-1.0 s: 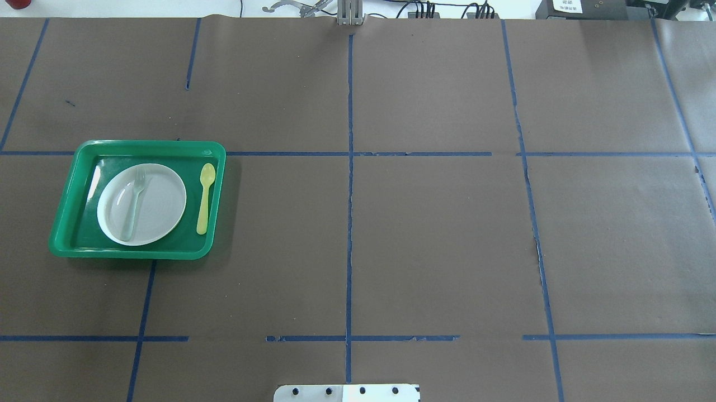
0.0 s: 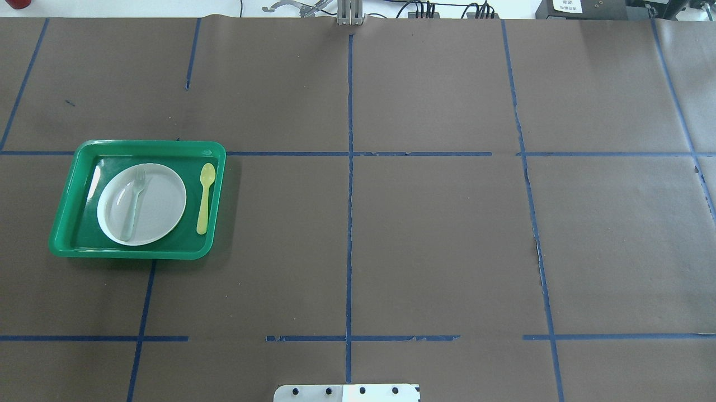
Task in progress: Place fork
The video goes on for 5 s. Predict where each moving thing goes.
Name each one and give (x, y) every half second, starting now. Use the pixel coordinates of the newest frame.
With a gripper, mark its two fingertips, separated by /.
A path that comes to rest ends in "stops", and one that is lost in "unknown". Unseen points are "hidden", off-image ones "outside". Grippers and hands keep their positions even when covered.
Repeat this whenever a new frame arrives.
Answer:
pale green plastic fork: (134, 204) (134, 204) (134, 204) (134, 204) (134, 204) (134, 204) (134, 204) (134, 204) (129, 201) (119, 182) (85, 178)
robot's left gripper: outside outside (27, 163)/(65, 166) (82, 179)/(117, 183) (90, 183)/(124, 187) (104, 195)/(136, 199) (115, 203)/(144, 207) (119, 206)/(142, 209) (130, 208)/(134, 208) (122, 189)/(125, 189) (87, 182)/(91, 183)

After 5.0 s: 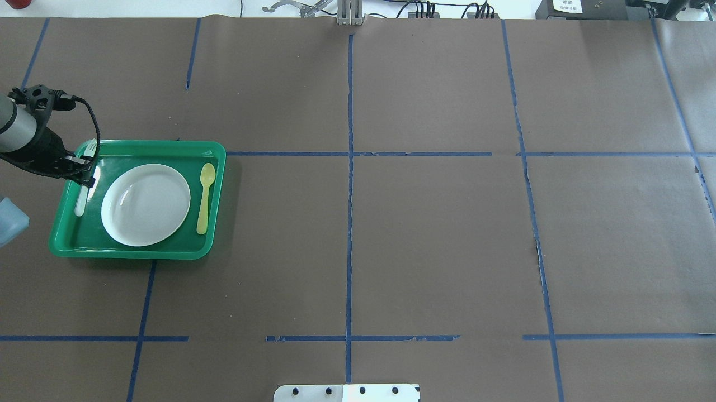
pale green plastic fork: (85, 178) (82, 181) (80, 183) (91, 192) stops
robot's left gripper: (88, 182)/(91, 182) (79, 188)/(83, 188) (78, 190)/(82, 190) (74, 190)/(85, 191) (45, 170)/(80, 172) outside outside outside outside outside outside

